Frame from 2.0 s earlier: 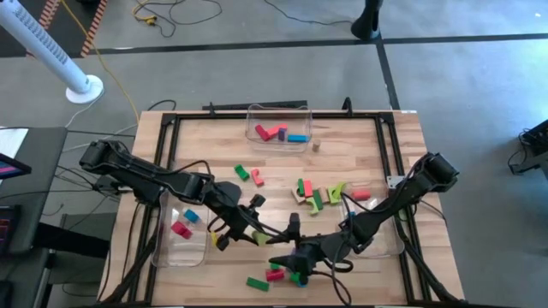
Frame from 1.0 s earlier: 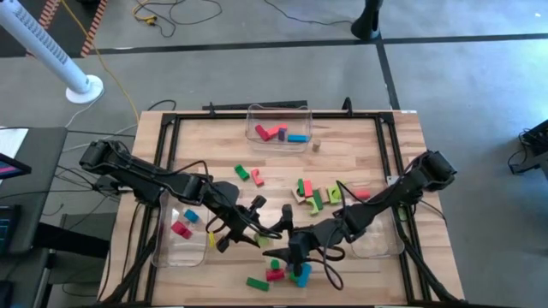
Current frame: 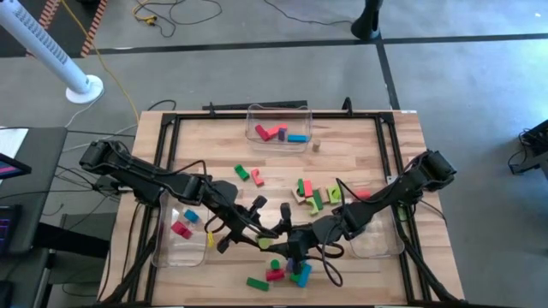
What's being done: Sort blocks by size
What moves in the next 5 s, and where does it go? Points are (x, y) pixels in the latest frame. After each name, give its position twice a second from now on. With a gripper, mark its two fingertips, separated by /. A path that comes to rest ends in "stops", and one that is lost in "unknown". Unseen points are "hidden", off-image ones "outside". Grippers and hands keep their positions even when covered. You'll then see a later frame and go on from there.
lime green cylinder: (264, 242) (270, 248) (286, 246) (318, 231) (349, 216) hidden hidden (361, 206) hidden hidden hidden
robot's left gripper: (268, 240)/(262, 247) (269, 238)/(260, 248) (260, 221)/(252, 236) (242, 226)/(236, 241) (240, 237)/(233, 253) (243, 240)/(237, 256) (244, 241)/(238, 257) (244, 241)/(238, 257) (244, 241)/(238, 257) (246, 237)/(240, 253) (245, 177)/(248, 189)
robot's right gripper: (261, 249)/(258, 237) (263, 254)/(260, 243) (279, 259)/(277, 249) (317, 239)/(318, 228) (349, 214)/(354, 205) (357, 210)/(363, 202) (359, 207)/(365, 200) (359, 207)/(366, 199) (358, 206)/(368, 196) (353, 206)/(363, 196) (336, 211)/(344, 199)

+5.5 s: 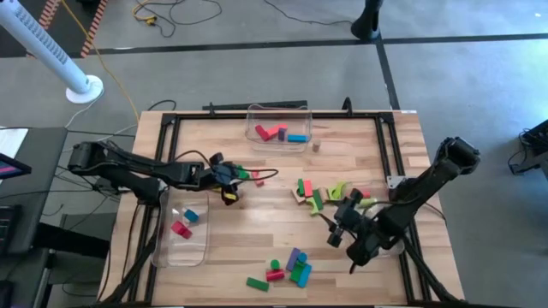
dark green arch block: (241, 172) (241, 172) (241, 172) hidden (251, 205) (250, 234) (249, 246) (250, 248) (250, 249) (252, 250) (259, 252)
robot's left gripper: (239, 172)/(243, 181) (246, 175)/(249, 183) (248, 178)/(249, 181) (251, 187)/(251, 189) (252, 215)/(252, 217) (246, 240)/(245, 243) (245, 254)/(243, 256) (245, 254)/(243, 256) (244, 256)/(242, 258) (246, 256)/(244, 259) (254, 258)/(252, 260)
robot's right gripper: (319, 214)/(326, 200) (315, 213)/(322, 199) (315, 214)/(322, 200) (315, 215)/(321, 200) (305, 234)/(308, 217) (285, 244)/(287, 230) (268, 251)/(268, 235) (266, 255)/(264, 236) (263, 258)/(260, 237) stops

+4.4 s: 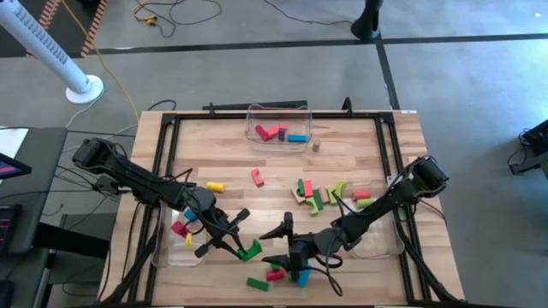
dark green arch block: (251, 250) (258, 252) (260, 252) (261, 252) (261, 252) (261, 252) (262, 254) (262, 256) (262, 255) (260, 248) (256, 237)
robot's left gripper: (245, 256)/(243, 258) (254, 258)/(252, 260) (254, 258)/(252, 260) (256, 256)/(254, 259) (257, 255)/(255, 257) (256, 256)/(253, 258) (256, 255)/(252, 260) (259, 253)/(249, 263) (254, 240)/(246, 252) (250, 233)/(245, 250) (253, 223)/(249, 245)
robot's right gripper: (262, 259)/(259, 237) (261, 259)/(258, 236) (262, 260)/(259, 238) (261, 257)/(259, 239) (262, 256)/(260, 243) (262, 256)/(260, 243) (263, 258)/(261, 246) (264, 260)/(262, 249) (264, 260)/(262, 249) (261, 252)/(261, 241) (258, 242)/(257, 231)

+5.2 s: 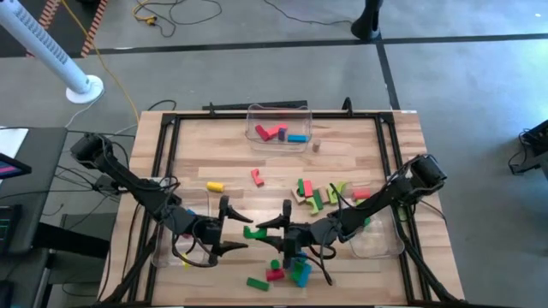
dark green arch block: (254, 232) (253, 227) (253, 226) (253, 226) (248, 229) (225, 226) (194, 226) (182, 229) (179, 233) (192, 252) (195, 256)
robot's left gripper: (253, 223)/(249, 245) (254, 218)/(252, 237) (253, 219)/(252, 232) (253, 222)/(252, 230) (248, 225)/(247, 234) (228, 221)/(226, 230) (197, 221)/(195, 229) (182, 225)/(180, 234) (182, 224)/(180, 238) (182, 224)/(179, 240) (201, 227)/(196, 245)
robot's right gripper: (256, 238)/(256, 227) (255, 232)/(255, 221) (254, 230)/(254, 219) (254, 230)/(254, 218) (255, 233)/(255, 217) (255, 235)/(256, 218) (261, 239)/(260, 223) (266, 246)/(265, 229) (269, 247)/(268, 231) (270, 248)/(269, 231) (280, 239)/(281, 223)

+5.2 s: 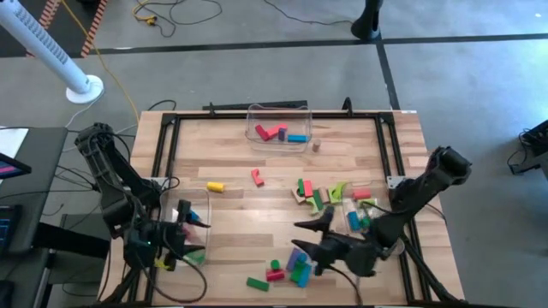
long blue block: (304, 275) (304, 275) (304, 275) (304, 275) (304, 275) hidden hidden hidden hidden (325, 274) (325, 273)
green rectangular block: (297, 271) (297, 271) (297, 271) (297, 271) (297, 271) (297, 267) (298, 265) (300, 263) (304, 263) stops
short blue cylinder: (301, 258) (301, 258) (301, 258) (301, 258) (301, 258) (302, 253) (301, 247) stops
robot's left gripper: (210, 228)/(206, 247) (225, 234)/(221, 251) (238, 240)/(234, 256) (243, 238)/(240, 255) (247, 236)/(244, 253) stops
robot's right gripper: (291, 241)/(294, 224) (309, 253)/(310, 235) (308, 271)/(307, 253) (308, 290)/(306, 272) (304, 292)/(302, 275) (302, 278)/(301, 262) (302, 277)/(301, 261) (307, 279)/(306, 263) (312, 277)/(311, 261) (326, 279)/(327, 263) (330, 278)/(332, 263)

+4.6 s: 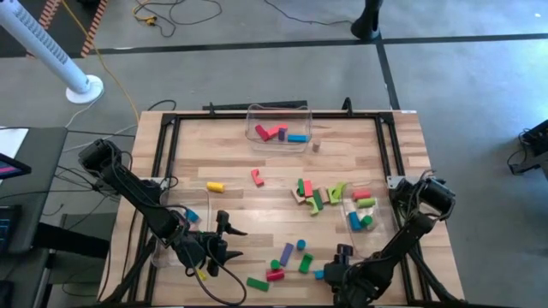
long blue block: (325, 274) (325, 273) (324, 271) (304, 270) (282, 257) (268, 252) (261, 248) (257, 249) (254, 251) stops
robot's left gripper: (247, 236)/(244, 253) (247, 236)/(244, 253) (247, 236)/(244, 253) (250, 233)/(247, 250) (258, 230)/(254, 246) (259, 231)/(255, 247) (258, 235)/(252, 248) (258, 243)/(253, 252) (255, 250)/(252, 254) (254, 252)/(252, 255) (253, 254)/(251, 257)
robot's right gripper: (327, 279)/(329, 263) (331, 278)/(332, 264) (328, 274)/(328, 266) (311, 277)/(311, 269) (290, 259)/(288, 251) (275, 253)/(273, 245) (268, 251)/(267, 242) (263, 249)/(261, 239) (261, 256)/(258, 247) stops

